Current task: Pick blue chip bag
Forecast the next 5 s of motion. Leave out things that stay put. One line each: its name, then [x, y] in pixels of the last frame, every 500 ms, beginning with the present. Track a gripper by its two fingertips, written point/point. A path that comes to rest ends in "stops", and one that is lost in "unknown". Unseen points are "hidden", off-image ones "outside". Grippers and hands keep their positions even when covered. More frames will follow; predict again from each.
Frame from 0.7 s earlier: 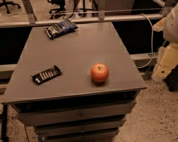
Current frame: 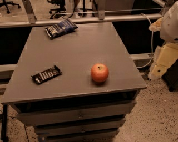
robot gripper: [151, 78]/[149, 28] [124, 64]/[126, 23] [107, 56]/[112, 19] [94, 51]/[103, 17] [81, 45]/[93, 15] [69, 42]/[83, 19] [64, 40]/[77, 21] [62, 40]/[74, 22] [63, 41]/[75, 22] [64, 39]/[75, 22] [62, 38]/[73, 22]

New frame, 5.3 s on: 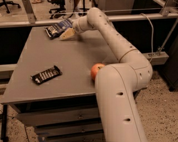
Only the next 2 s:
blue chip bag: [61, 29] [58, 29] [55, 30] [57, 29] [61, 27]
robot gripper: [60, 39]/[71, 23] [61, 36]/[69, 25] [63, 34]/[66, 28] [68, 26]/[70, 24] [71, 19]/[72, 17]

